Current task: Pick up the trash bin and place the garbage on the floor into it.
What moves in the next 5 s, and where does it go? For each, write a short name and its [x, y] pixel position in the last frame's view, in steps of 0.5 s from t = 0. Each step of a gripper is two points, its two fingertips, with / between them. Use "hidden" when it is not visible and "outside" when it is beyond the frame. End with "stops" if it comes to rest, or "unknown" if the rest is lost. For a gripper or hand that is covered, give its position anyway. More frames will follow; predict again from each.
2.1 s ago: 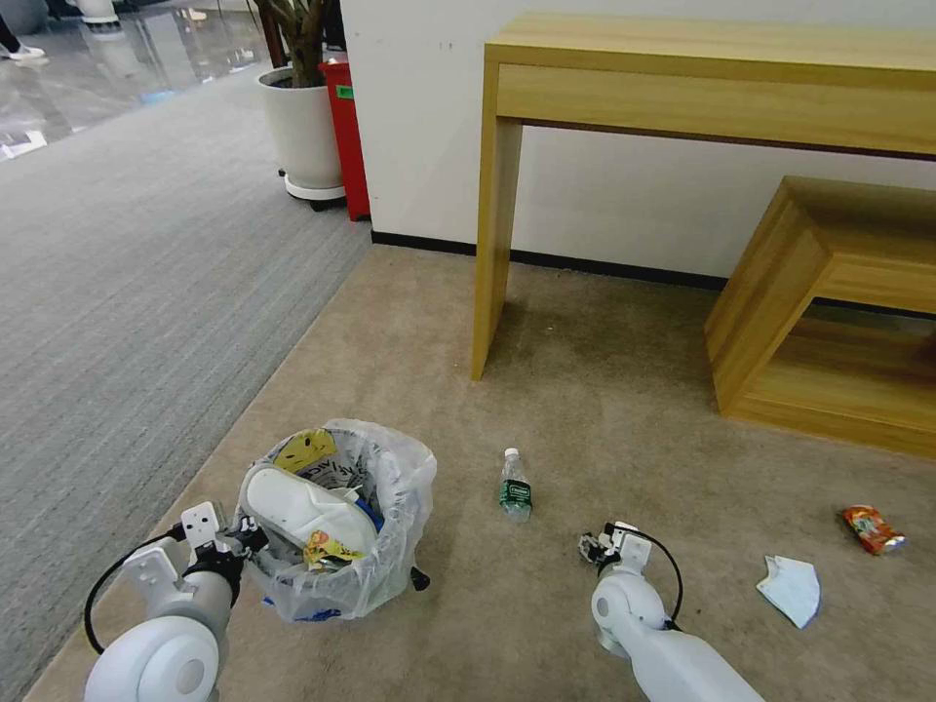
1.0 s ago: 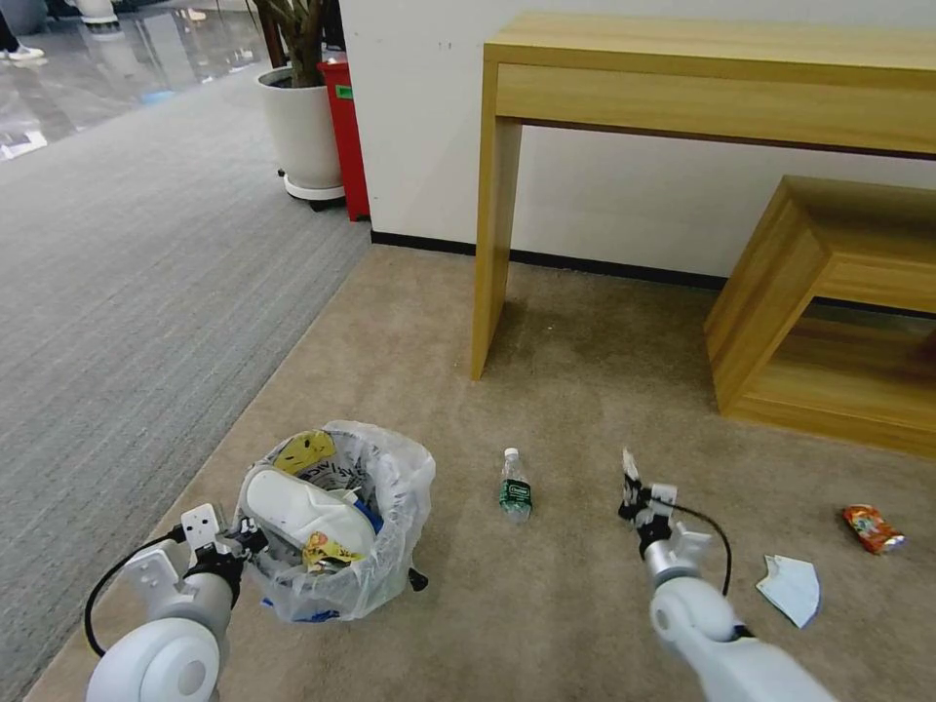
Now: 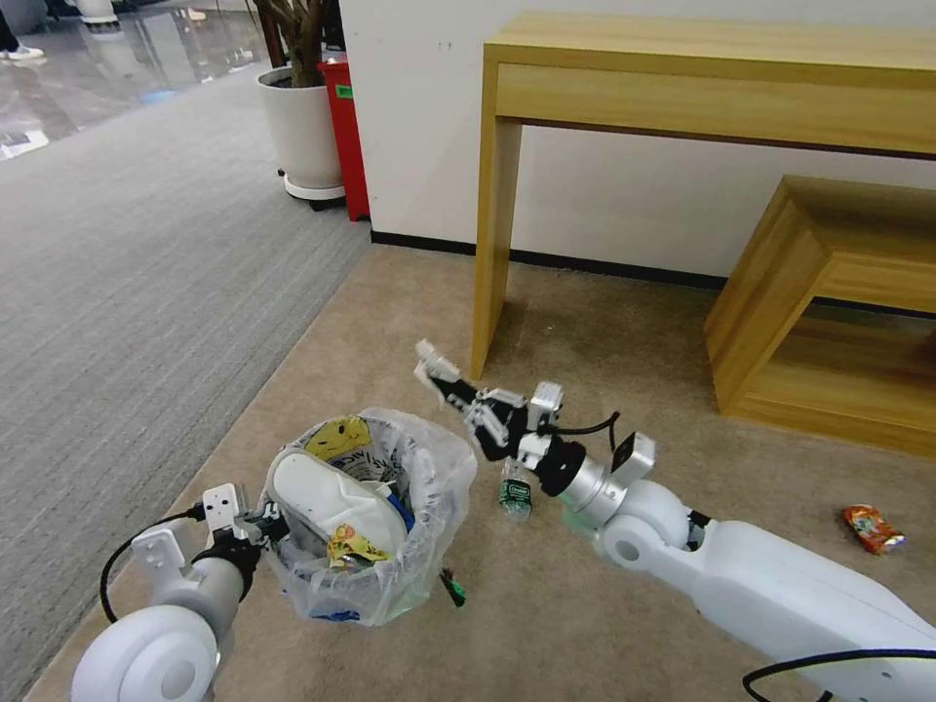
crumpled white paper: [434, 369] [394, 423] [363, 457] [373, 495] [385, 507] stops
plastic bottle with green label: [515, 487] [515, 487] [515, 487] [515, 487] [515, 487] [515, 487] [515, 487] [515, 487] [515, 487] [511, 478] [490, 412]
robot's right gripper: [436, 373]/[436, 373] [393, 439]/[393, 439] [373, 457]/[367, 466] [391, 447]/[364, 483] [494, 393]/[448, 404] [575, 442]/[526, 439] [575, 489]/[526, 487] [539, 499]/[493, 499] [537, 494]/[495, 496] [527, 493]/[508, 494] [527, 416]/[520, 416]

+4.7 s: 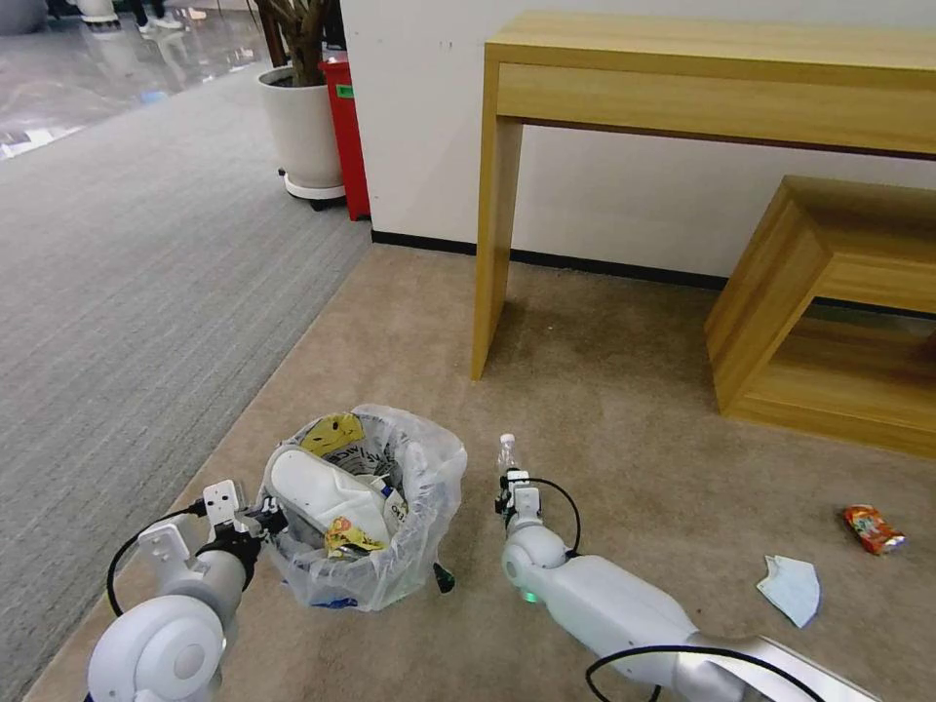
plastic bottle with green label: [509, 474] [477, 371] [425, 332] [358, 382] [356, 430] [355, 465] [358, 467] [357, 474] stops
robot's right gripper: [518, 485]/[508, 486] [520, 370]/[513, 371] [407, 347]/[400, 351] [360, 407]/[353, 412] [367, 422]/[350, 438] [381, 412]/[346, 445] [447, 353]/[400, 376] [606, 315]/[552, 315] [706, 330]/[652, 314] [701, 363]/[646, 347] [722, 364]/[666, 345]

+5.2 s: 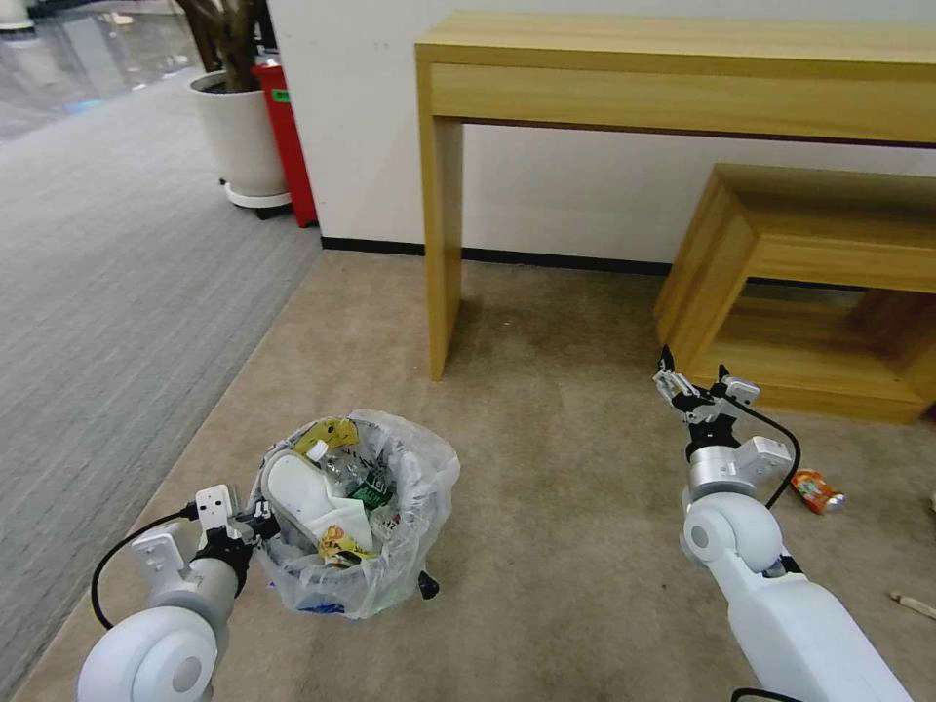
light blue face mask: hidden [680, 515] [633, 495] [586, 476] [567, 468] [565, 467] [556, 465] [556, 469] [559, 496] [563, 524] [565, 538]
robot's right gripper: [723, 368]/[667, 348] [725, 373]/[668, 354] [730, 378]/[671, 359] [722, 376]/[663, 359] [722, 372]/[664, 355] [720, 375]/[662, 358] [716, 376]/[658, 360] [710, 378]/[652, 363] [707, 379]/[649, 365] [700, 378]/[643, 364] [691, 383]/[634, 370]

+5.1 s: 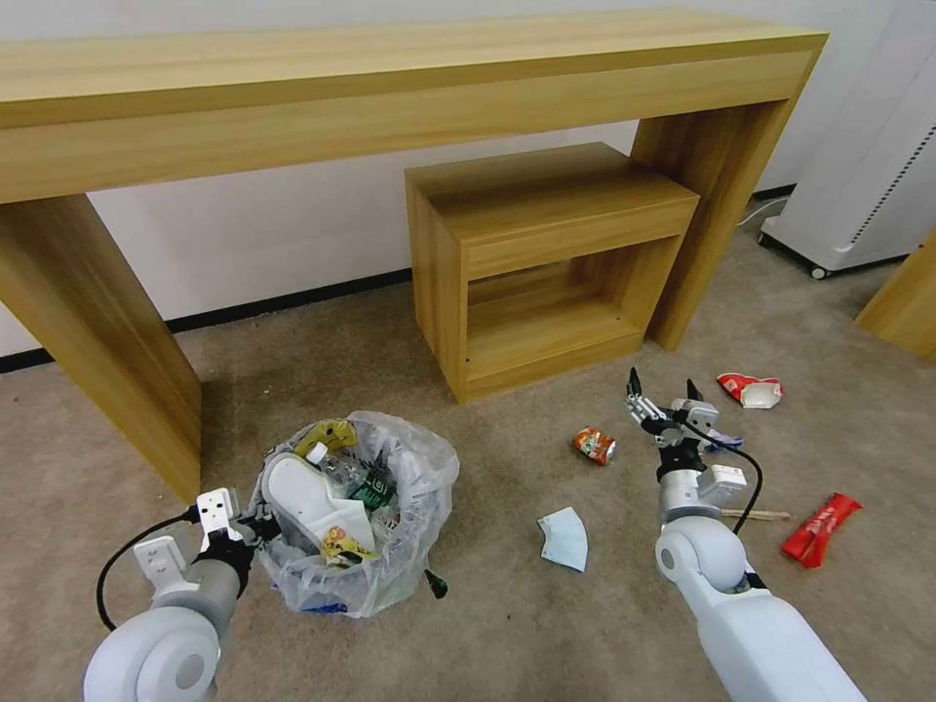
robot's right gripper: [690, 383]/[634, 371] [688, 389]/[631, 379] [689, 389]/[632, 379] [691, 388]/[634, 378] [684, 394]/[628, 384] [707, 392]/[648, 386] [712, 398]/[653, 391] [708, 400]/[650, 393] [707, 405]/[649, 396] [703, 405]/[646, 397] [694, 414]/[638, 407]

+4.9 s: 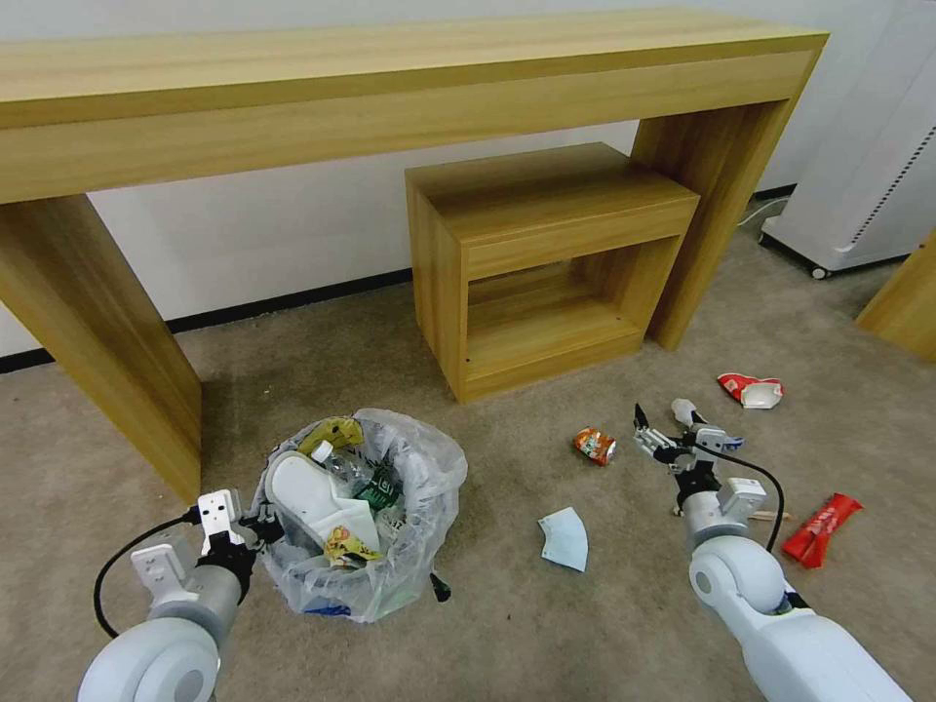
robot's right gripper: [695, 412]/[638, 405] [697, 414]/[641, 407] [696, 406]/[639, 399] [684, 422]/[630, 415] [678, 429]/[625, 421] [680, 427]/[627, 420] [682, 424]/[628, 418] [660, 445]/[608, 440] [640, 494]/[590, 483] [605, 528]/[555, 522] [585, 537]/[537, 534]

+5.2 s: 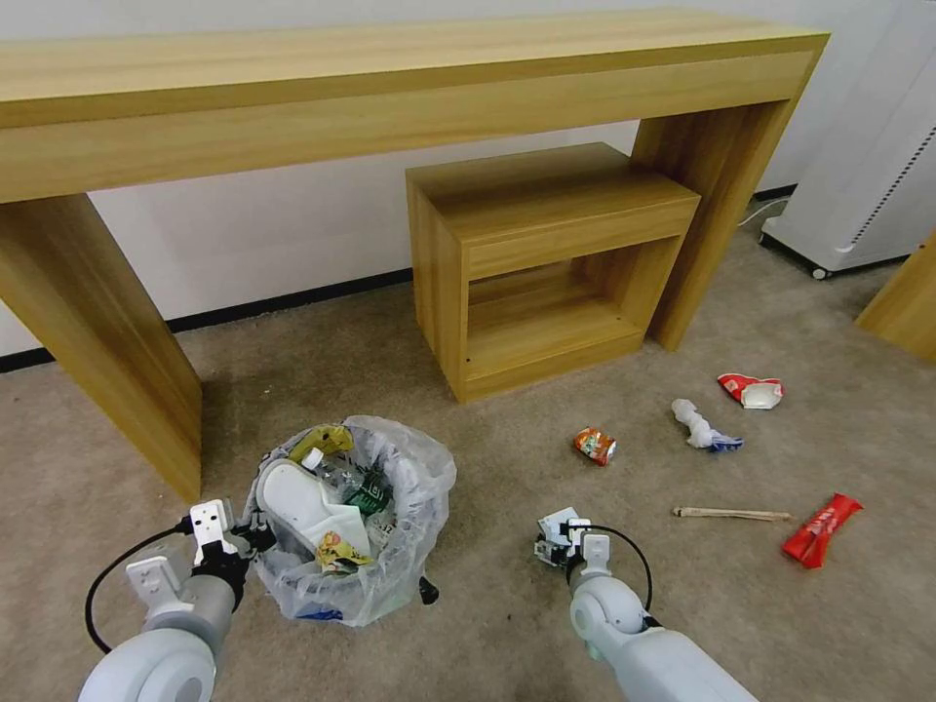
light blue face mask: [565, 538] [565, 538] [567, 535] [577, 517] [574, 432] [519, 370] [437, 407] [369, 444] [355, 468] [350, 477] [355, 480]
robot's right gripper: [590, 538]/[542, 535] [602, 537]/[554, 534] [588, 534]/[559, 534] [582, 526]/[577, 526] [582, 429]/[578, 429] [527, 358]/[527, 358] [419, 369]/[419, 369] [368, 447]/[368, 447] [355, 471]/[354, 471] [364, 465]/[342, 488] [382, 455]/[341, 500]

